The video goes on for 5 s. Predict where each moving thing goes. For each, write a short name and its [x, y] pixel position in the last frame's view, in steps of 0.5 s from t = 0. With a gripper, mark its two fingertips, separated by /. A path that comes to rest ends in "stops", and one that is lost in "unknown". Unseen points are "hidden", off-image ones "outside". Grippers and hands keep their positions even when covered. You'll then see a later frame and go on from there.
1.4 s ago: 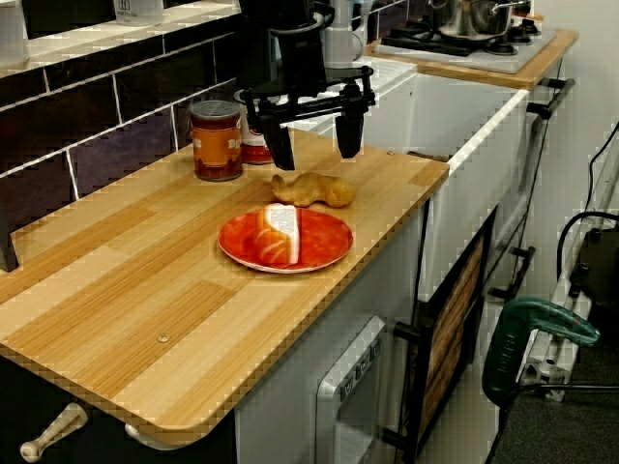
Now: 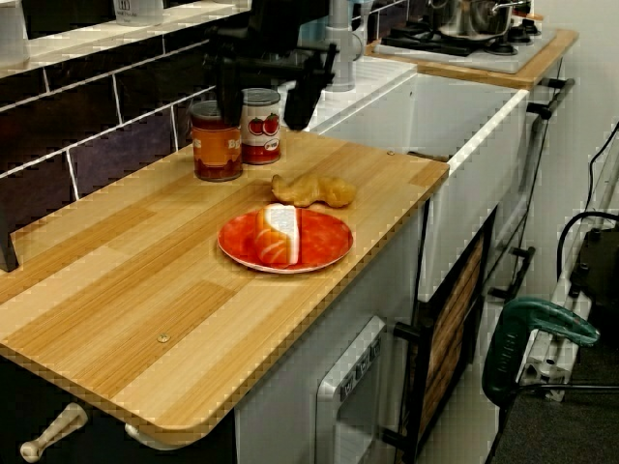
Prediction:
orange-labelled can: [217, 141] [217, 141] [217, 141] [217, 141] [217, 141] [233, 139] [259, 135] hidden hidden hidden hidden
red and white tomato can: [257, 126] [257, 126] [257, 126] [257, 126] [257, 126] [265, 123] [278, 120] [286, 114] [294, 109] [299, 106] [302, 106]
black robot gripper: [231, 124]/[295, 129] [195, 144]/[256, 151] [158, 164]/[217, 173] [132, 178]/[188, 189] [149, 170]/[202, 175] [182, 158]/[234, 159] [225, 142]/[277, 143] [272, 132]/[322, 132] [318, 123]/[367, 121] [337, 114]/[386, 113] [337, 107]/[387, 105]

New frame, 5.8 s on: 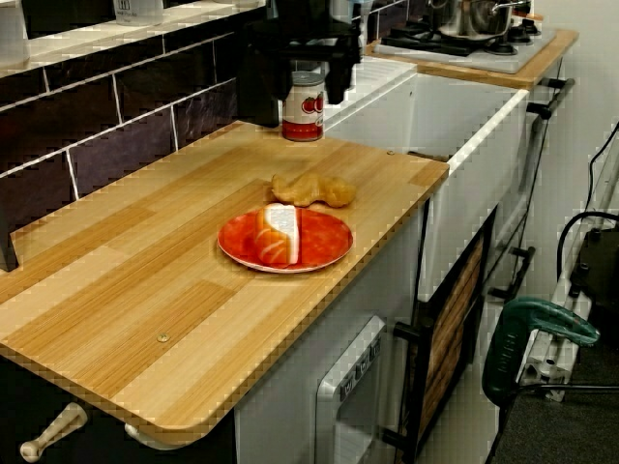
black robot gripper: [281, 100]/[335, 103] [243, 106]/[292, 109] [237, 118]/[282, 118] [253, 114]/[298, 111] [274, 110]/[318, 105] [303, 106]/[347, 100] [332, 102]/[376, 95] [338, 116]/[388, 107] [344, 130]/[400, 120] [345, 145]/[405, 133] [332, 159]/[395, 147]

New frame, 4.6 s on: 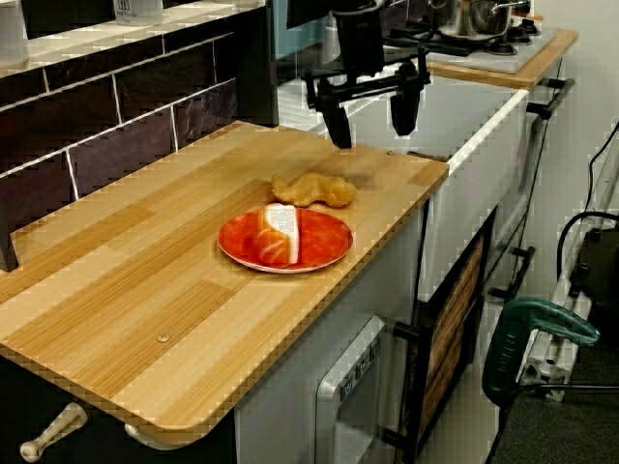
black robot gripper: [344, 148]/[404, 135] [329, 162]/[393, 150] [314, 176]/[382, 165] [296, 191]/[367, 180] [268, 208]/[338, 198] [244, 222]/[313, 212] [238, 224]/[308, 214] [240, 229]/[309, 218] [246, 236]/[315, 225] [250, 242]/[319, 232] [252, 242]/[315, 232]

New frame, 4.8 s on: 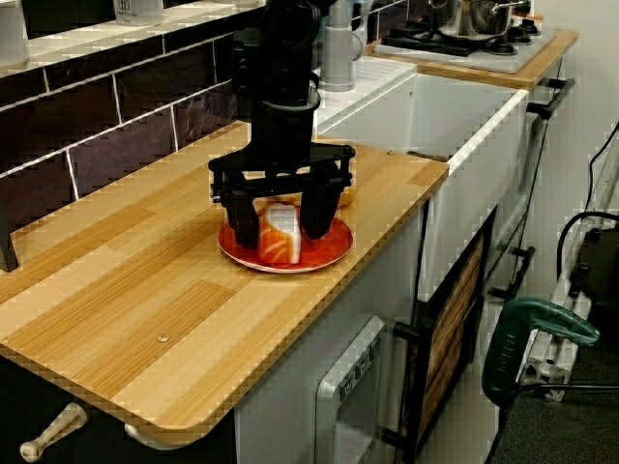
toy salmon sushi: [279, 234] [284, 219] [290, 200] [297, 174] [305, 148] [311, 141] [318, 147] stops
black robot gripper: [250, 247]/[314, 238] [256, 234]/[316, 223] [263, 214]/[318, 204] [272, 186]/[324, 178] [281, 157]/[329, 152] [286, 149]/[336, 145] [290, 155]/[346, 149] [289, 156]/[348, 149] [285, 153]/[347, 146] [279, 167]/[337, 165] [269, 174]/[329, 172]

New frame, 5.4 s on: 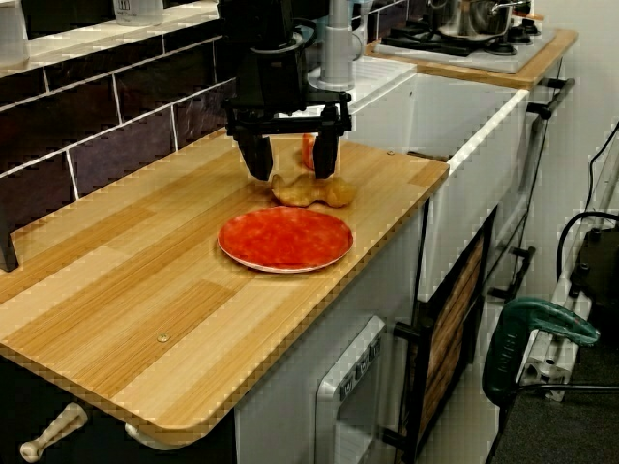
golden toy chicken piece: [312, 190] [312, 190] [312, 190] [313, 190] [313, 190] [310, 185] [304, 179] [298, 172] [294, 168] stops
black robot gripper: [262, 180]/[323, 178] [260, 185]/[321, 184] [259, 190]/[320, 190] [258, 193]/[318, 193] [257, 193]/[317, 194] [262, 196]/[313, 196] [272, 199]/[307, 200] [281, 203]/[301, 203] [284, 199]/[301, 199] [277, 184]/[311, 184] [270, 169]/[322, 169]

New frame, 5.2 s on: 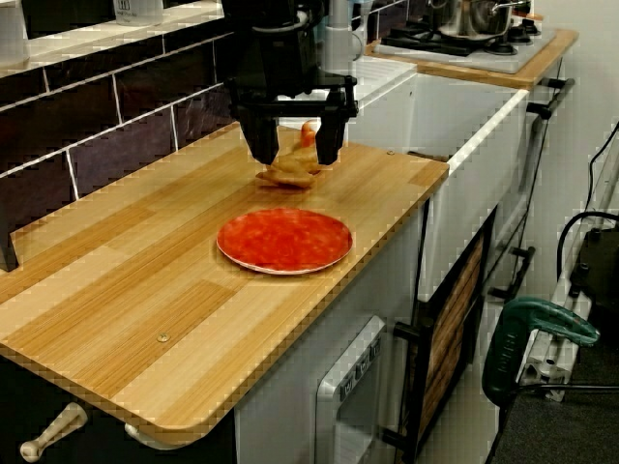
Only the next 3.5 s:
black robot gripper: [267, 163]/[326, 163] [278, 161]/[340, 158] [283, 158]/[345, 153] [288, 154]/[349, 149] [274, 154]/[334, 149] [258, 156]/[318, 152] [259, 164]/[318, 159] [259, 172]/[318, 167]

